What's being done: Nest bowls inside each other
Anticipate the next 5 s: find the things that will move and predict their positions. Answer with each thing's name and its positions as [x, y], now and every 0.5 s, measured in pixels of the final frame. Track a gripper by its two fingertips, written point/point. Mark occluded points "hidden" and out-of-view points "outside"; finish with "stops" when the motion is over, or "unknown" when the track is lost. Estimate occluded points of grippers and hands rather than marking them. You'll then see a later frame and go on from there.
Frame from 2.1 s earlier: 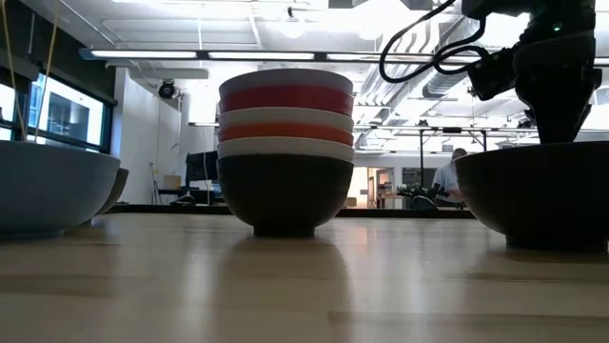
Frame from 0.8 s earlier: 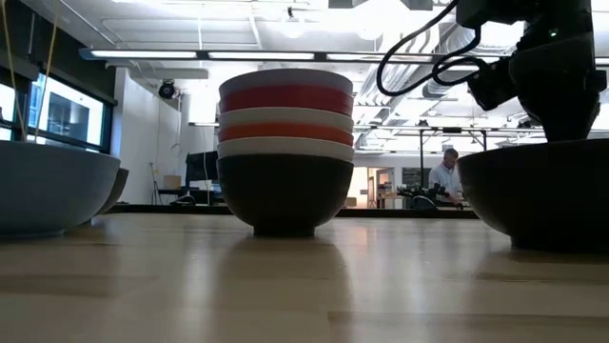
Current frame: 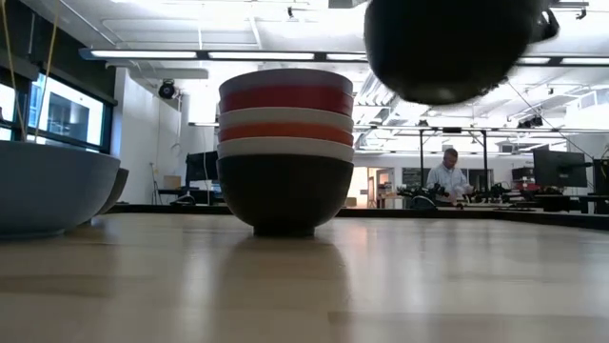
black bowl: [451, 34] [364, 9] [334, 24] [314, 45] [294, 67] [290, 79] [289, 89] stops
robot's left gripper: outside outside [190, 3]/outside [167, 34]/[168, 30] [168, 32]/[169, 27] [167, 29]/[168, 25] [166, 28]/[168, 23] [168, 27]/[169, 22] [167, 28]/[167, 23] stops
robot's right gripper: [480, 55]/[480, 55] [409, 19]/[409, 19] [345, 47]/[345, 47] [324, 66]/[324, 66] [338, 85]/[338, 85] [336, 86]/[336, 86] [324, 79]/[334, 87] [331, 72]/[338, 80] [330, 73]/[331, 73] [326, 80]/[326, 80] [331, 84]/[331, 84]

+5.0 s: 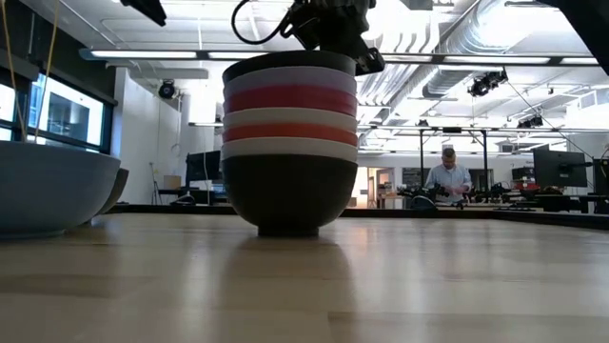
dark green bowl: [84, 193] [84, 193] [84, 193] [84, 193] [84, 193] [84, 193] [84, 193] [95, 189] [122, 179] [162, 118] [205, 76]
robot's left gripper: [164, 26]/[164, 20] [160, 16]/[160, 10] [152, 13]/[145, 0] [111, 115]/[104, 112] [103, 163]/[96, 164] [110, 166]/[104, 164] [109, 173]/[99, 170] [104, 181]/[101, 180] [125, 167]/[125, 167] [167, 120]/[167, 120] [197, 91]/[197, 91]
robot's right gripper: [331, 83]/[331, 83] [329, 88]/[329, 88] outside outside outside outside outside outside outside outside outside

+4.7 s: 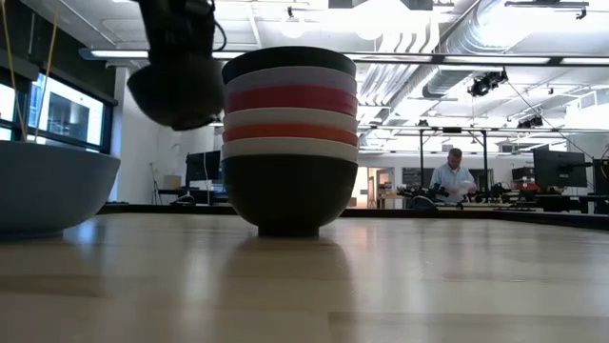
black bowl: [289, 90] [289, 90] [289, 90] [289, 90] [289, 90] [289, 90] [289, 90] [289, 90] [287, 87] [282, 85] [275, 87]
dark green bowl: [178, 93] [223, 65] [252, 8] [253, 0] [271, 18] [294, 24] [293, 30] [291, 42] [288, 54] [279, 67] [274, 69]
red bowl: [290, 126] [290, 126] [290, 126] [290, 126] [290, 126] [290, 126] [290, 126] [290, 126] [289, 126] [285, 125] [278, 126]
lavender bowl: [290, 108] [290, 108] [290, 108] [290, 108] [290, 108] [290, 108] [290, 108] [290, 108] [288, 107] [284, 106] [277, 107]
robot's left gripper: [181, 102]/[181, 102] [216, 82]/[216, 82] [256, 30]/[256, 30] [259, 21]/[259, 21] [276, 46]/[276, 46] [295, 56]/[295, 56] [295, 56]/[295, 56] [294, 60]/[294, 60] [298, 74]/[298, 74] [285, 94]/[285, 94] [276, 98]/[276, 97]
robot's right gripper: outside outside outside outside outside outside outside outside outside [453, 3]/[446, 10] outside/[446, 6]

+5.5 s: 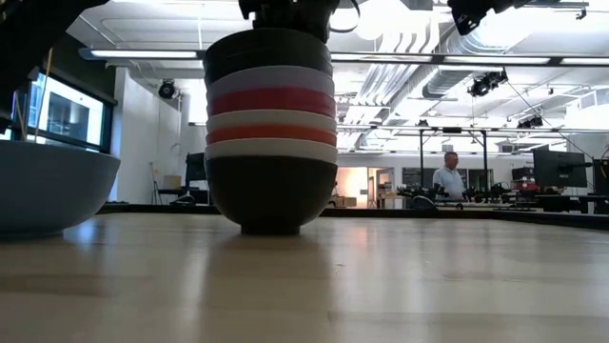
robot's left gripper: [278, 96]/[275, 89] [291, 67]/[286, 55] outside outside [133, 88]/[119, 74] [113, 148]/[95, 140] [108, 165]/[90, 159] [109, 165]/[91, 157] [105, 164]/[89, 157] [103, 163]/[91, 158] [83, 185]/[69, 179]
robot's right gripper: outside/[448, 3] [448, 30]/[440, 37] outside outside outside outside outside outside stops

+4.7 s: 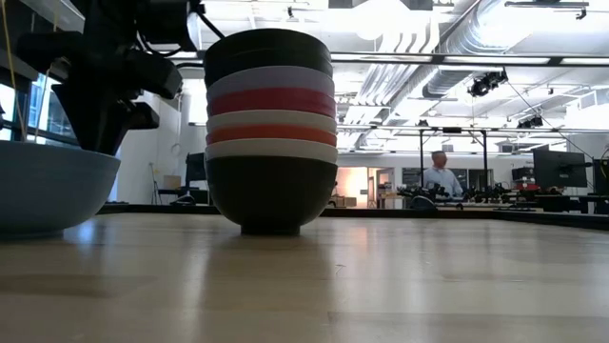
blue-grey bowl: [25, 189] [25, 189] [25, 189] [25, 189] [23, 189] [20, 189] [33, 186] [41, 144] [98, 60] [184, 12] [251, 18]
robot's left gripper: [103, 163]/[91, 158] [87, 182]/[73, 177] [94, 183]/[82, 179] [92, 182]/[79, 177] [108, 165]/[101, 161] [96, 173]/[83, 167] [95, 172]/[94, 171] [91, 153]/[91, 153] [119, 84]/[119, 84] [201, 19]/[201, 19] [270, 56]/[270, 56]

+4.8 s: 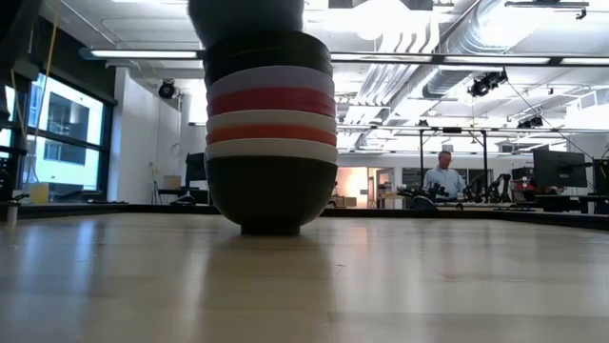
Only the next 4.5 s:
black bowl: [269, 89] [275, 86] [280, 84] [285, 81] [290, 83] [294, 85] stops
dark green bowl: [268, 71] [274, 68] [279, 65] [285, 62] [289, 65] [293, 68] stops
blue-grey bowl: [245, 14] [258, 24] [271, 35] [284, 45] [288, 48] [292, 52] stops
charcoal bowl: [271, 194] [277, 194] [282, 194] [287, 193] [292, 193] [297, 193] stops
cream bowl: [271, 175] [277, 175] [282, 174] [287, 173] [292, 173] [297, 173] stops
orange bowl: [271, 161] [277, 160] [282, 159] [287, 158] [292, 158] [297, 157] stops
cream bowl: [271, 147] [277, 146] [282, 145] [287, 144] [292, 143] [297, 143] stops
red bowl: [271, 127] [277, 125] [282, 124] [287, 122] [292, 122] [296, 122] stops
lavender bowl: [270, 108] [276, 106] [281, 104] [286, 102] [291, 103] [296, 105] stops
robot's left gripper: [254, 37]/[254, 37] [275, 72]/[275, 72] [282, 73]/[282, 73] [294, 89]/[294, 89] [303, 78]/[303, 78] [306, 70]/[306, 70] [306, 72]/[305, 71] [304, 67]/[298, 54] outside outside

